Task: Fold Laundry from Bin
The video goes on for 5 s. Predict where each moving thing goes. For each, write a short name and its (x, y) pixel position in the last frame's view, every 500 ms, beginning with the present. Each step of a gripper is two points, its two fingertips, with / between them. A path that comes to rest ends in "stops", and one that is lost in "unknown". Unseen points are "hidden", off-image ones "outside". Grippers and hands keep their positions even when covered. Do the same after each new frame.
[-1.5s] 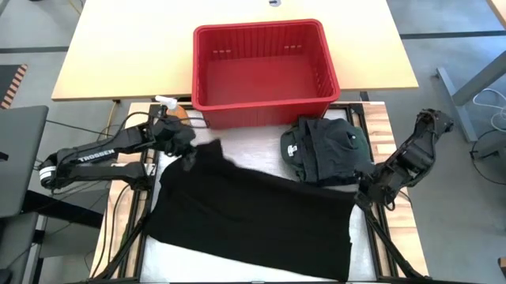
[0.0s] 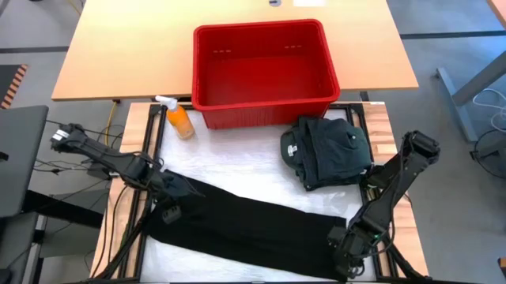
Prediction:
black T-shirt: (246, 228) (254, 227) (263, 227) (266, 226) (266, 226) (267, 225) (267, 224) (268, 222) (269, 221) (268, 219) (257, 210)
left gripper: (176, 211)/(170, 213) (181, 202)/(174, 207) (186, 193)/(177, 202) (189, 178)/(183, 187) (193, 174)/(190, 180) (193, 177)/(190, 181) (190, 178)/(186, 182) (189, 176)/(185, 180) (191, 172)/(188, 176) (194, 168)/(191, 172) (196, 169)/(193, 173)
right gripper: (333, 252)/(336, 258) (330, 244)/(334, 250) (328, 237)/(331, 243) (326, 231)/(329, 237) (324, 229)/(327, 234) (315, 227)/(319, 232) (302, 224)/(305, 228) (295, 221)/(298, 226) (297, 220)/(300, 224) (294, 218)/(298, 223) (276, 214)/(279, 219)

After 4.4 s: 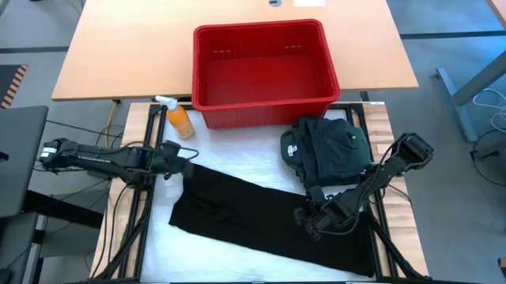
black T-shirt: (270, 221) (259, 212) (250, 205) (250, 205) (250, 206) (248, 208) (243, 210) (238, 211) (239, 211) (244, 210) (250, 208)
left gripper: (194, 168)/(191, 172) (196, 169)/(193, 173) (200, 168)/(197, 172) (212, 173)/(208, 178) (219, 192)/(215, 195) (217, 193)/(213, 196) (210, 193)/(206, 197) (206, 194)/(202, 197) (206, 191)/(202, 194) (204, 182)/(200, 185) (202, 173)/(198, 176)
right gripper: (298, 219)/(301, 223) (280, 215)/(283, 220) (274, 212)/(277, 217) (304, 211)/(307, 216) (316, 215)/(319, 220) (323, 220)/(327, 225) (323, 223)/(327, 228) (321, 224)/(324, 228) (312, 217)/(315, 222) (308, 222)/(312, 227) (304, 227)/(308, 233)

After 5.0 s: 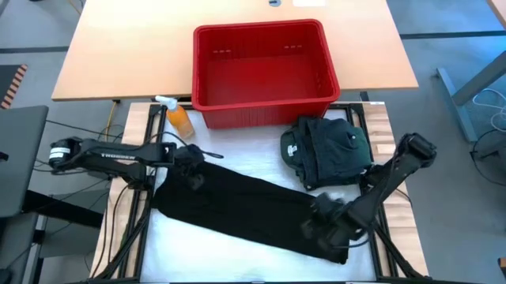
black T-shirt: (250, 208) (251, 210) (252, 211) (251, 211) (251, 211) (250, 208) (250, 206) (256, 209) (265, 214) (271, 219) (260, 216)
left gripper: (202, 173)/(198, 176) (201, 174)/(198, 177) (202, 174)/(199, 177) (203, 173)/(200, 176) (205, 173)/(202, 176) (211, 175)/(208, 179) (218, 176)/(213, 182) (239, 191)/(235, 196) (264, 209)/(260, 212) (284, 220)/(280, 223) (243, 187)/(238, 189)
right gripper: (304, 227)/(308, 233) (278, 237)/(281, 242) (290, 238)/(294, 243) (313, 237)/(319, 245) (328, 248)/(335, 259) (327, 242)/(332, 250) (325, 236)/(329, 241) (331, 228)/(334, 233) (339, 221)/(341, 225) (344, 215)/(345, 219) (302, 206)/(304, 210)

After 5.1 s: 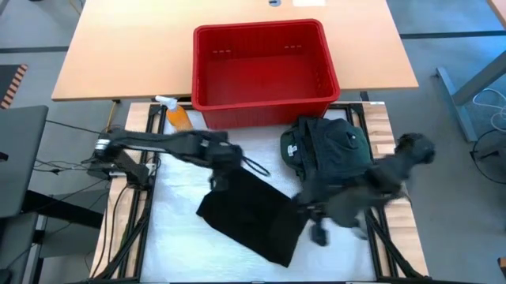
left gripper: (232, 179)/(228, 181) (183, 147)/(179, 150) (175, 146)/(170, 150) (182, 164)/(176, 169) (198, 184)/(192, 189) (214, 204)/(209, 208) (219, 211)/(214, 215) (218, 199)/(213, 204) (218, 174)/(213, 179) (222, 169)/(219, 173) (226, 179)/(222, 183)
right gripper: (293, 204)/(294, 207) (226, 196)/(229, 199) (222, 188)/(225, 193) (245, 187)/(249, 193) (259, 205)/(263, 210) (273, 223)/(276, 228) (278, 226)/(281, 231) (278, 222)/(281, 227) (279, 221)/(283, 226) (279, 220)/(282, 225) (275, 220)/(278, 225)

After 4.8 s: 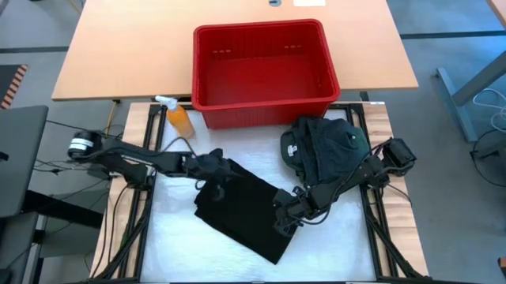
black T-shirt: (252, 213) (246, 210) (240, 207) (240, 207) (239, 208) (238, 208) (238, 208) (239, 208) (241, 208) stops
left gripper: (228, 182)/(224, 186) (223, 175)/(219, 179) (218, 167)/(214, 171) (223, 164)/(220, 168) (226, 160)/(223, 164) (220, 159)/(217, 163) (212, 175)/(207, 179) (203, 193)/(198, 199) (206, 192)/(200, 197) (208, 190)/(203, 196) (212, 194)/(207, 199)
right gripper: (277, 219)/(280, 223) (273, 223)/(276, 228) (270, 228)/(273, 233) (270, 228)/(273, 233) (269, 229)/(272, 234) (268, 230)/(271, 234) (268, 230)/(271, 234) (269, 228)/(273, 233) (273, 226)/(276, 231) (276, 223)/(280, 229) (278, 229)/(282, 237)

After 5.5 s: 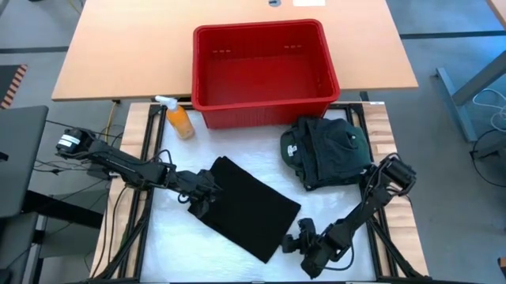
black T-shirt: (244, 208) (242, 206) (241, 204) (250, 208) (254, 211) (252, 210) (252, 209) (264, 215) stops
left gripper: (216, 198)/(211, 204) (221, 196)/(217, 202) (225, 195)/(222, 200) (250, 206)/(247, 211) (260, 204)/(257, 209) (246, 196)/(242, 202) (227, 201)/(221, 210) (250, 211)/(246, 215) (252, 205)/(248, 210) stops
right gripper: (280, 237)/(283, 246) (278, 227)/(281, 234) (277, 218)/(278, 222) (280, 207)/(282, 212) (279, 205)/(280, 210) (278, 206)/(279, 211) (276, 204)/(277, 208) (272, 196)/(274, 201) (255, 196)/(257, 200) (255, 192)/(258, 198) (255, 190)/(259, 196)

